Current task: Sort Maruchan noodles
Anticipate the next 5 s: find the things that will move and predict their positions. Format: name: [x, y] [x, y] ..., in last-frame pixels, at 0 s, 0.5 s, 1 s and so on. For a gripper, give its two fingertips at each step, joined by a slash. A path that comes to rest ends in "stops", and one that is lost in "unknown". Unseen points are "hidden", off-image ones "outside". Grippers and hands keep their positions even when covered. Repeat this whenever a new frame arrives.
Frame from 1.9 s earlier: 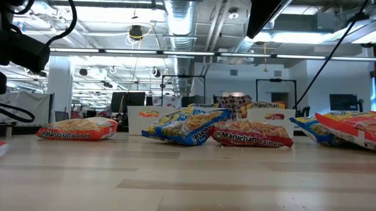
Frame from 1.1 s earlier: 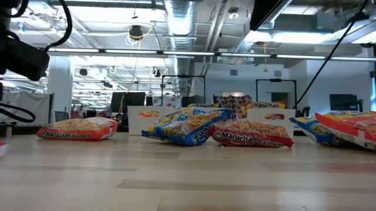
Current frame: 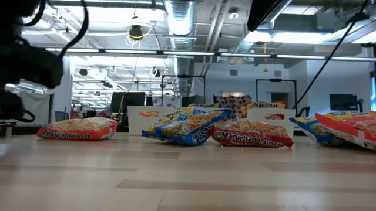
orange ramen packet: hidden [42, 119] [90, 107] [137, 96] [149, 71] [153, 71] [153, 87] [153, 103] [153, 108] [153, 113] [153, 114]
robot's left gripper: outside [63, 113]/[63, 113] [107, 87]/[107, 87] [138, 71]/[138, 71] [152, 50]/[152, 50] [153, 64]/[153, 64] [159, 84]/[159, 84] [154, 97]/[154, 97] [160, 100]/[160, 100] [161, 106]/[161, 107] [163, 105]/[162, 106]
robot's right gripper: [249, 30]/[250, 33] [238, 39]/[241, 43] [211, 35]/[214, 44] [216, 42]/[218, 51] stops

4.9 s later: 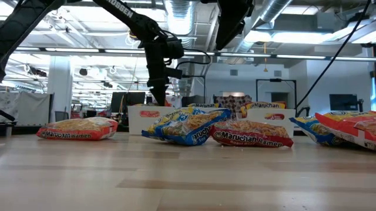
blue ramen packet: [186, 126] [186, 126] [186, 126] [186, 126] [186, 126] [186, 126] [186, 126] [186, 126] [185, 126] [184, 126] [175, 123]
robot's left gripper: [163, 105]/[162, 106] [164, 93]/[163, 95] [158, 72]/[159, 66] [142, 62]/[140, 52] [125, 46]/[120, 34] [131, 39]/[126, 26] [132, 41]/[128, 28] [132, 41]/[128, 28] [132, 41]/[128, 28] [132, 41]/[128, 28] [130, 45]/[127, 32]
robot's right gripper: [218, 44]/[218, 50] [225, 47]/[225, 53] [254, 64]/[253, 67] [287, 75]/[289, 78] [272, 83]/[275, 88] [219, 54]/[220, 63] [209, 51]/[213, 63] [204, 95]/[211, 105] [196, 110]/[203, 121] [198, 120]/[202, 127] [192, 111]/[192, 112]

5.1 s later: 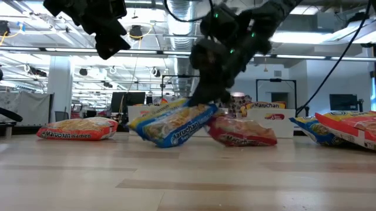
blue ramen packet: [173, 123] [190, 113] [190, 125] [187, 127] [187, 128] [187, 129] [188, 130] [186, 129] [178, 124] [181, 116] [189, 103]
dark red ramen packet: [240, 132] [237, 123] [244, 129] [246, 132] [246, 132] [246, 132] [247, 132] [245, 132] [230, 131] stops
robot's left gripper: [129, 47]/[126, 35] [129, 51]/[125, 41] stops
robot's right gripper: [189, 104]/[189, 104] [200, 88]/[200, 88] [205, 107]/[205, 108] [196, 102]/[202, 109] [191, 98]/[198, 107] [184, 109]/[192, 119] [187, 122]/[195, 131] [189, 124]/[190, 125] [178, 106]/[179, 107] [175, 101]/[176, 101] [179, 65]/[179, 65]

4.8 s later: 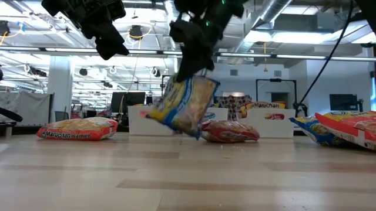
blue ramen packet: [185, 105] [195, 100] [204, 94] [202, 102] [202, 109] [203, 114] [204, 112] [204, 114] [203, 117] [203, 120] [203, 120]
robot's left gripper: [128, 52]/[123, 43] [129, 54]/[125, 46] [131, 58]/[127, 53] [132, 59]/[128, 55] stops
robot's right gripper: [178, 81]/[178, 82] [185, 48]/[185, 49] [203, 72]/[203, 72] [199, 85]/[199, 85] [198, 92]/[198, 92] [202, 102]/[205, 102] [201, 98]/[209, 98] [199, 87]/[207, 89] [196, 90]/[205, 95] [196, 116]/[206, 120] [198, 121]/[208, 123]

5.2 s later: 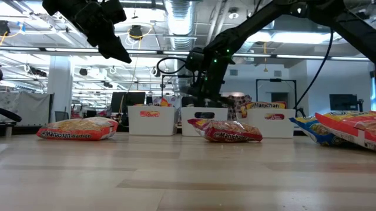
orange ramen packet: [361, 129] [361, 129] [361, 129] [361, 129] [361, 129] [361, 129] [361, 129] [361, 129] [361, 129] [361, 129] [368, 137]
robot's left gripper: [130, 61]/[128, 57] [130, 62]/[127, 57] [127, 64]/[125, 60] [122, 68]/[121, 63] [115, 73]/[114, 68] [114, 74]/[114, 68] [114, 74]/[114, 67] [114, 74]/[114, 67] stops
robot's right gripper: [196, 120]/[205, 122] [197, 118]/[206, 120] [198, 97]/[206, 100] [211, 63]/[217, 70] [286, 62]/[285, 65] [355, 59]/[344, 64] [348, 44]/[348, 51] [342, 57]/[337, 66] [349, 86]/[335, 92] [359, 112]/[340, 115] [372, 136]/[354, 136]

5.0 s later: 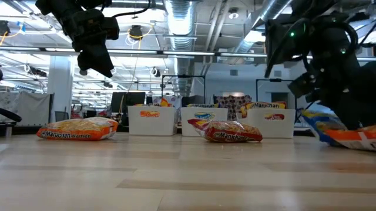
orange ramen packet: [368, 137] [369, 137] [346, 129] [318, 119] [287, 111] [234, 75] [216, 63] [217, 65] [219, 68] [212, 74] [205, 79]
robot's left gripper: [111, 76]/[112, 69] [111, 75]/[112, 69] [111, 75]/[112, 69] [112, 76]/[112, 70] [135, 58]/[138, 47] [149, 42]/[151, 28] [172, 51]/[175, 37] [197, 54]/[201, 40] [208, 64]/[212, 51] [208, 60]/[209, 59] [185, 70]/[185, 69]
robot's right gripper: [372, 136]/[354, 136] [369, 138]/[369, 138] [336, 113]/[336, 113] [296, 98]/[296, 98] [274, 92]/[274, 92] [228, 57]/[228, 57] [213, 45]/[213, 45] [215, 52]/[215, 52] [215, 51]/[215, 52] [215, 51]/[215, 51] [214, 43]/[217, 44]

